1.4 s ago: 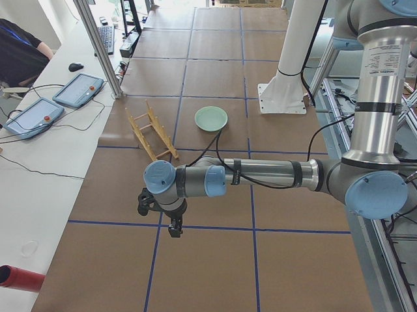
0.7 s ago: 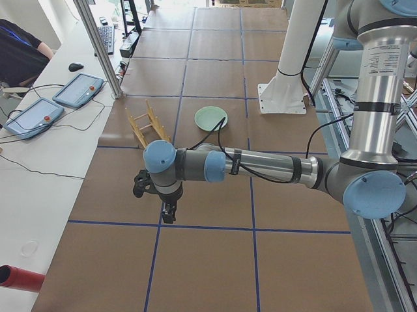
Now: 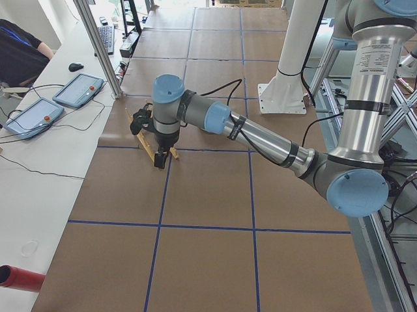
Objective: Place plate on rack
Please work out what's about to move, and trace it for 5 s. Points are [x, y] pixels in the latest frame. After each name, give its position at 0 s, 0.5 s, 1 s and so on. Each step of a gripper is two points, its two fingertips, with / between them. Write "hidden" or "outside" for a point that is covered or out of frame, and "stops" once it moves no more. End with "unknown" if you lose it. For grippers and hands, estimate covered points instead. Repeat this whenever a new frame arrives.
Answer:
robot's left gripper: [162, 166]/[170, 146] [169, 121]/[175, 104] [183, 98]/[185, 83] [200, 102]/[200, 90] [210, 109]/[209, 99] [213, 113]/[213, 103] [212, 113]/[212, 104] [212, 113]/[212, 106] [212, 113]/[212, 107] [212, 110]/[212, 109] [212, 105]/[212, 105]

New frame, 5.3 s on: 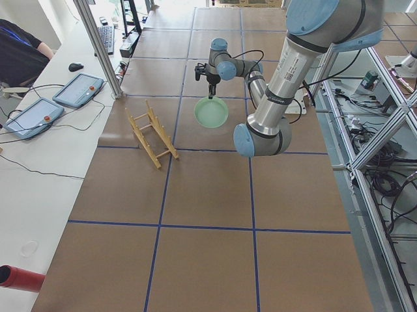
light green plate: [211, 112] [193, 98] [175, 85] [164, 76] [154, 79] [144, 84] [135, 87] [133, 90] [133, 93] [133, 97] [135, 102]
robot's left gripper: [210, 99]/[210, 99] [190, 84]/[190, 84] [175, 67]/[175, 66] [164, 55]/[164, 54] [154, 58]/[154, 57] [144, 65]/[144, 64] [135, 68]/[135, 67] [128, 73]/[128, 72] [130, 76]/[129, 76] [131, 80]/[131, 79] [132, 85]/[132, 85]

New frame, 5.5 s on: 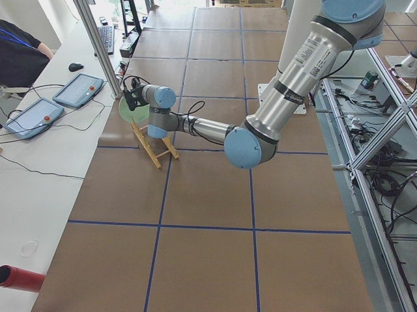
robot's left gripper: [133, 91]/[133, 90] [134, 92]/[134, 92] [136, 98]/[133, 88] [138, 103]/[133, 85] [142, 111]/[142, 92] [144, 129]/[148, 110] [144, 153]/[152, 136] [143, 180]/[154, 165] [154, 197]/[163, 179] [165, 225]/[172, 203] [173, 236]/[178, 212]

